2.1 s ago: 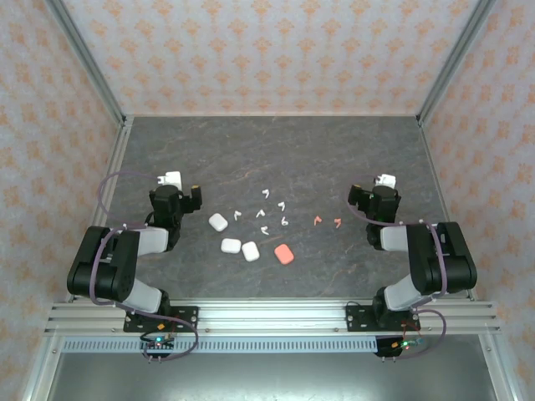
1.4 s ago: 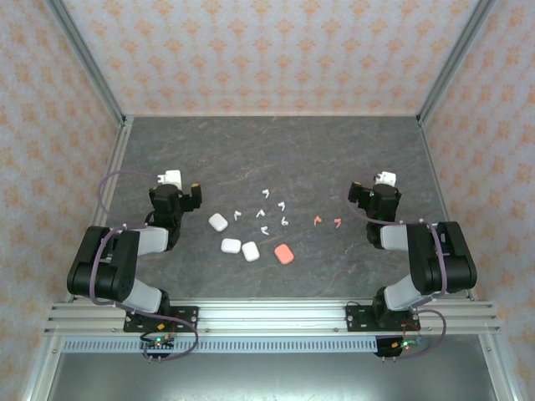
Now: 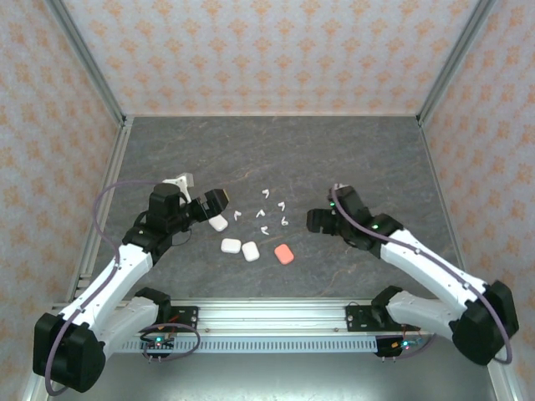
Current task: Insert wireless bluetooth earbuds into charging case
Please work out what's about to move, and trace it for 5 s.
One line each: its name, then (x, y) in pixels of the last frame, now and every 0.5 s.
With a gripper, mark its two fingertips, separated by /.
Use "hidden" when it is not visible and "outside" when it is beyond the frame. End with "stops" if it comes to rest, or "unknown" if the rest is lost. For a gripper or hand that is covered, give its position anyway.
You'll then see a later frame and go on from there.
pink charging case: (284, 254) (284, 254) (284, 254) (284, 254) hidden hidden (288, 220) (286, 219) (282, 214) (281, 212) (277, 207)
robot's left gripper: (203, 203)/(225, 195) (201, 200)/(223, 191) (199, 200)/(222, 192) (199, 200)/(222, 192) (199, 202)/(223, 195) (211, 191)/(233, 194) (249, 203)/(262, 215) (272, 213)/(281, 224) (279, 216)/(285, 223) (282, 218)/(284, 220) (274, 209)/(276, 213)
robot's right gripper: (309, 222)/(334, 217) (272, 251)/(292, 240) (273, 261)/(289, 251) (276, 263)/(290, 254) (278, 263)/(289, 256) (283, 240)/(291, 229) (288, 229)/(294, 216) (284, 228)/(289, 215) (281, 226)/(286, 212) (281, 227)/(289, 208) (298, 232)/(316, 200)

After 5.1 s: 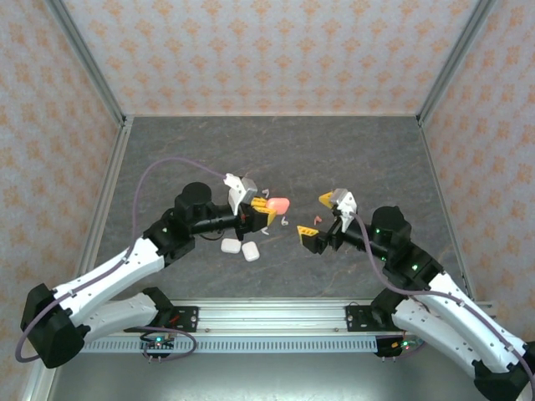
pink charging case: (277, 206) (279, 209) (279, 209) (278, 208) (276, 215) (277, 219) stops
robot's left gripper: (273, 207)/(275, 211) (275, 210)/(276, 215) (276, 210)/(277, 215) (275, 212)/(277, 217) (271, 220)/(273, 225) (273, 222)/(274, 227) (274, 224)/(275, 229) (275, 224)/(276, 229) stops
robot's right gripper: (298, 231)/(315, 200) (287, 224)/(297, 200) (286, 210)/(294, 193) (287, 197)/(297, 181) (316, 191)/(330, 187) (312, 213)/(322, 210) (309, 215)/(318, 214) (310, 217)/(317, 215) (312, 221)/(319, 220) (313, 220)/(317, 220) (315, 206)/(318, 205)

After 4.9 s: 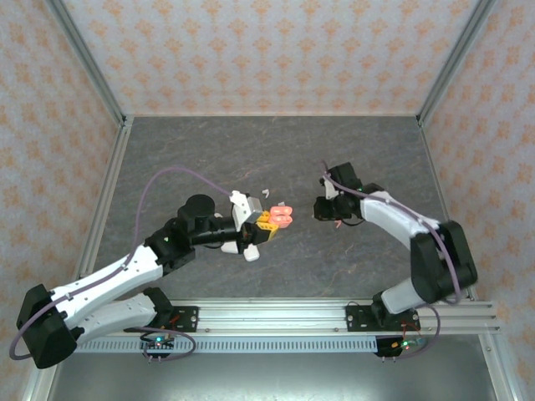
pink earbud: hidden (313, 197) (295, 211) (289, 211) (284, 212) (284, 214) (284, 216) (283, 215) (283, 209) (281, 211) (278, 214)
robot's right gripper: (314, 213)/(318, 212) (315, 197)/(318, 195) (297, 212)/(299, 208) (289, 213)/(290, 209) (286, 215)/(288, 212) (286, 216)/(288, 212) (286, 219)/(287, 215) (283, 223)/(287, 215) (298, 202)/(311, 187) (326, 205)/(341, 205) (334, 221)/(345, 222)

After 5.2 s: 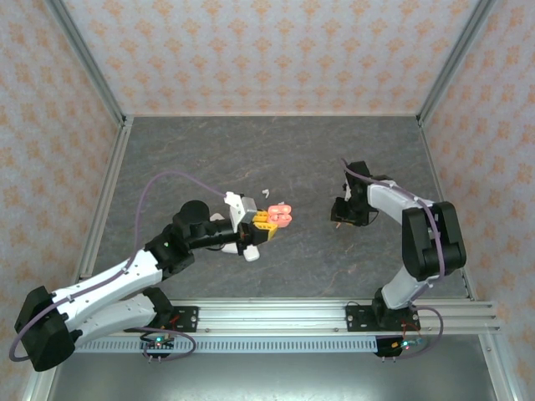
pink earbud: (338, 222) (339, 223) (340, 223) hidden hidden (298, 209) (297, 210) (295, 211) (293, 214) stops
robot's left gripper: (275, 220)/(277, 225) (275, 221)/(276, 225) (274, 221)/(276, 225) (278, 218)/(280, 223) (285, 221)/(287, 225) (287, 221)/(289, 225) (287, 221)/(289, 225) (287, 220)/(289, 224) (287, 219)/(288, 223) (286, 218)/(288, 222) (284, 216)/(286, 220)
robot's right gripper: (333, 220)/(343, 221) (331, 220)/(340, 221) (333, 218)/(338, 218) (327, 200)/(332, 198) (311, 207)/(315, 203) (296, 212)/(300, 207) (296, 212)/(299, 207) (295, 214)/(298, 209) (291, 219)/(297, 211) (294, 206)/(308, 190) (288, 214)/(299, 199)

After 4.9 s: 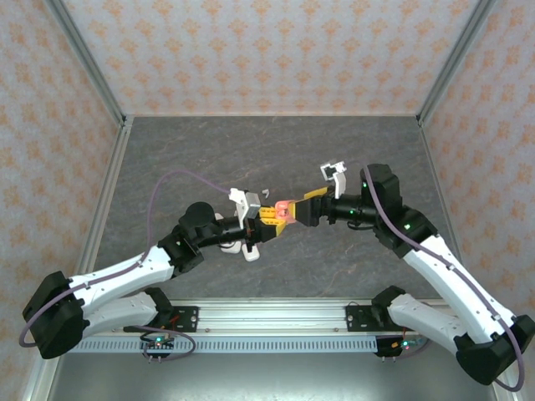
pink charging case: (285, 212) (285, 213) (286, 216) (287, 216) (287, 213) (285, 204) (276, 189) (267, 175) stops
robot's left gripper: (284, 216)/(286, 220) (284, 216)/(285, 220) (285, 218)/(286, 222) (286, 218)/(288, 222) (288, 217)/(289, 221) (276, 191)/(278, 193) (263, 170)/(266, 170) (266, 175)/(269, 175) (260, 179)/(269, 177) (244, 168)/(256, 167) (210, 185)/(222, 179)
robot's right gripper: (290, 212)/(303, 197) (285, 216)/(291, 202) (292, 217)/(298, 200) (288, 218)/(298, 202) (292, 223)/(299, 207) (319, 196)/(343, 186) (323, 204)/(351, 202) (323, 204)/(352, 203) (327, 208)/(357, 206) (299, 231)/(324, 224) (238, 263)/(260, 248)

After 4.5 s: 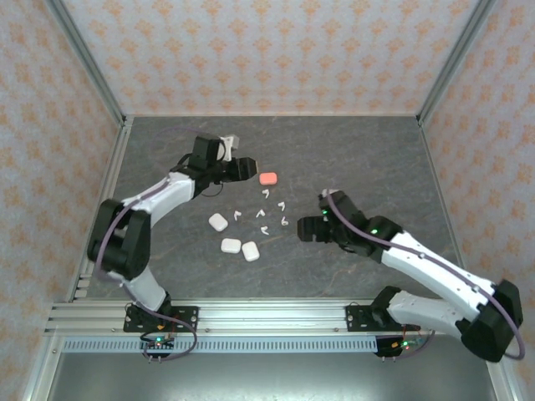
white charging case: (250, 251) hidden hidden hidden hidden (282, 210) (282, 209) (282, 209) (281, 208) stops
robot's left gripper: (244, 168)/(256, 167) (210, 185)/(222, 179) (207, 183)/(220, 177) (206, 183)/(219, 177) (205, 186)/(219, 181) (229, 189)/(239, 192) (261, 202)/(268, 211) (277, 207)/(282, 215) (280, 210)/(283, 214) (278, 207)/(280, 210) (276, 205)/(277, 210)
robot's right gripper: (300, 231)/(325, 223) (239, 262)/(261, 248) (238, 265)/(257, 252) (245, 258)/(259, 249) (256, 258)/(266, 250) (276, 224)/(284, 212) (282, 216)/(288, 203) (280, 219)/(285, 205) (278, 221)/(284, 206) (287, 231)/(303, 199) (290, 227)/(304, 201)

